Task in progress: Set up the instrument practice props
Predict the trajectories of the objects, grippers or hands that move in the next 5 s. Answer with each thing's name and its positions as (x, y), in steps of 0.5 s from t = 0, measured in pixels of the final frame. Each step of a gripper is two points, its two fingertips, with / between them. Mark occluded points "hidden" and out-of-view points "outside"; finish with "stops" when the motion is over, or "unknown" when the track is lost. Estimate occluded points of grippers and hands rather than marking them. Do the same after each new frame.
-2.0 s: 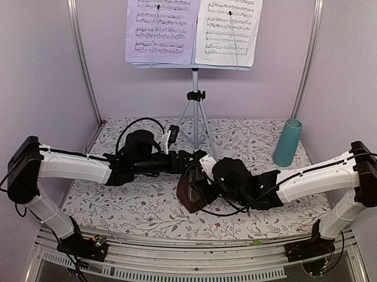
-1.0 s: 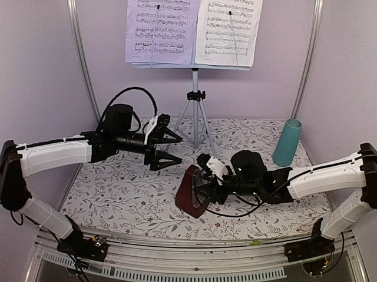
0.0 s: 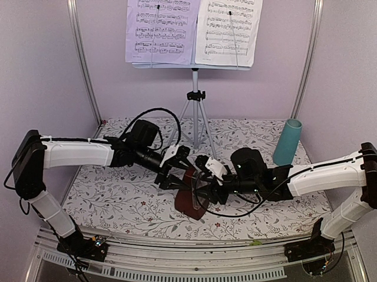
robot's left gripper: (195, 171)/(189, 188) (195, 177)/(191, 189) (196, 175)/(192, 188) (195, 177)/(191, 191) (196, 175)/(193, 189) (196, 178)/(192, 191) (197, 176)/(194, 189) (199, 176)/(195, 189) (199, 177)/(195, 190) (199, 174)/(196, 187) (201, 176)/(197, 190)
robot's right gripper: (194, 192)/(201, 180) (195, 193)/(200, 181) (195, 191)/(200, 180) (194, 195)/(199, 183) (196, 189)/(200, 179) (195, 194)/(201, 182) (195, 191)/(200, 180) (199, 187)/(205, 176) (196, 193)/(202, 180) (199, 185)/(203, 175) (197, 186)/(204, 168)

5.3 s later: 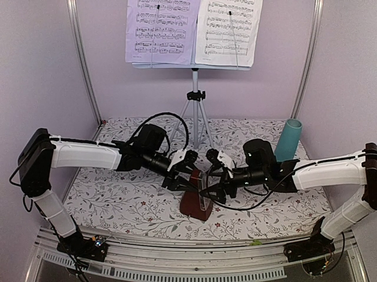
clear plastic metronome cover: (203, 192) (203, 192) (205, 193) (205, 192) (203, 193) (203, 193) (205, 192) (208, 190) (210, 189) (216, 181) (233, 178)
robot's right gripper: (200, 193)/(207, 173) (200, 196)/(206, 183) (201, 197)/(206, 183) (204, 195)/(209, 182) (197, 198)/(203, 185) (201, 192)/(207, 180) (198, 197)/(205, 184) (205, 186)/(211, 176) (211, 183)/(216, 173) (211, 175)/(216, 165) (230, 172)/(237, 165)

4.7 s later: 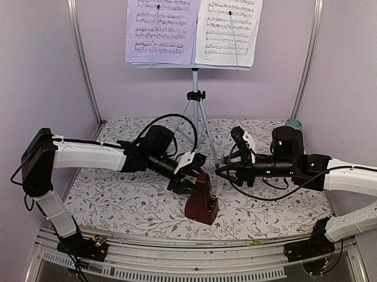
clear plastic metronome cover: (220, 175) (244, 182) (253, 187) (263, 185) stops
robot's right gripper: (217, 171)/(222, 161) (240, 171)/(250, 168) (249, 176)/(259, 175) (248, 176)/(255, 175) (243, 171)/(257, 169) (228, 178)/(241, 165) (216, 188)/(224, 175) (213, 192)/(216, 183) (210, 195)/(213, 188) (210, 193)/(210, 191) (210, 192)/(211, 190)

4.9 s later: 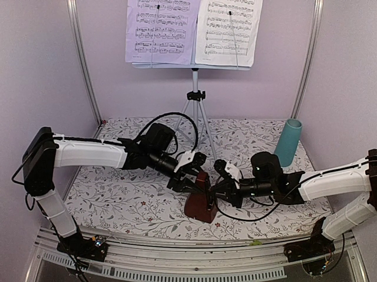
robot's right gripper: (210, 192)/(211, 190) (209, 193)/(213, 186) (209, 193)/(212, 188) (210, 192)/(212, 188) (210, 192)/(212, 189) (211, 192)/(213, 188) (211, 189)/(212, 186) (211, 187)/(213, 184) (209, 189)/(214, 178) (213, 193)/(220, 178) (217, 187)/(226, 174)

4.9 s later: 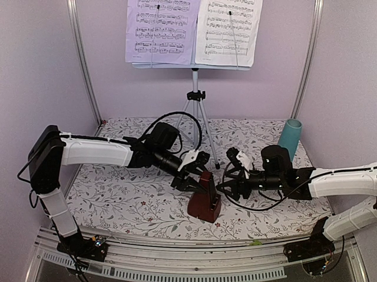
robot's left gripper: (210, 179)/(206, 192) (210, 179)/(206, 192) (210, 179)/(206, 192) (210, 179)/(206, 192) (210, 179)/(206, 192) (210, 179)/(206, 192) (211, 178)/(206, 192) (210, 175)/(205, 198) (203, 162)/(200, 187) (173, 146)/(180, 168) (123, 142)/(141, 148)
robot's right gripper: (217, 187)/(226, 174) (218, 184)/(227, 174) (220, 183)/(229, 175) (222, 184)/(232, 177) (222, 186)/(232, 181) (226, 189)/(237, 185) (227, 183)/(238, 178) (228, 178)/(241, 171) (236, 168)/(252, 161) (253, 150)/(272, 148) (274, 154)/(294, 154)

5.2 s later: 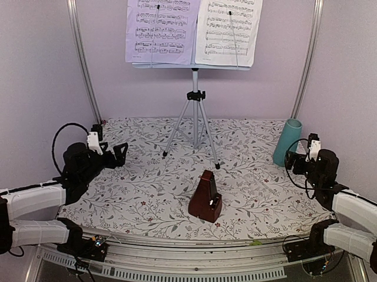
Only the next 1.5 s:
robot's left gripper: (108, 144)/(127, 145) (86, 144)/(106, 140) (83, 151)/(103, 148) (83, 148)/(103, 148)
robot's right gripper: (287, 152)/(306, 154) (285, 151)/(305, 150) (284, 145)/(304, 144) (284, 145)/(304, 144)

